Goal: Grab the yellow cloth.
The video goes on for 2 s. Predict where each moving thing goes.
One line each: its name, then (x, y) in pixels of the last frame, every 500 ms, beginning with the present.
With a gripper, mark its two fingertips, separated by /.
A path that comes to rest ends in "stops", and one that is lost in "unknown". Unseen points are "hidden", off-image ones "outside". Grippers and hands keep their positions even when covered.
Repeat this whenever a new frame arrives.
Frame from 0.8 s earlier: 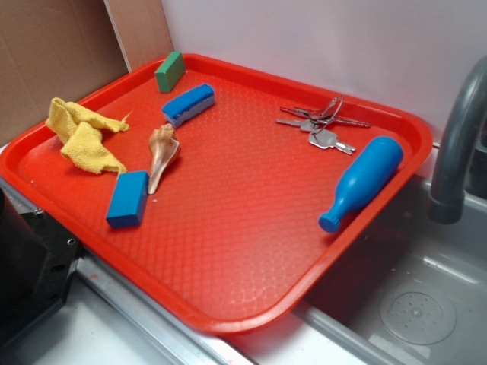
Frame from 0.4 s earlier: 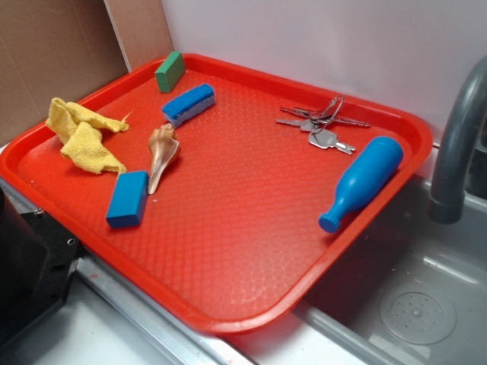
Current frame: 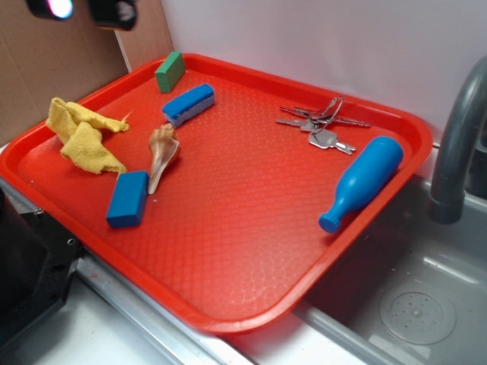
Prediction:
yellow cloth: (84, 137) (84, 137) (87, 138) (91, 144) (88, 151)
robot's right gripper: (61, 23)/(116, 30) (64, 67)/(120, 52) (52, 130)/(103, 111) (83, 148)/(121, 135) (102, 113)/(124, 110)

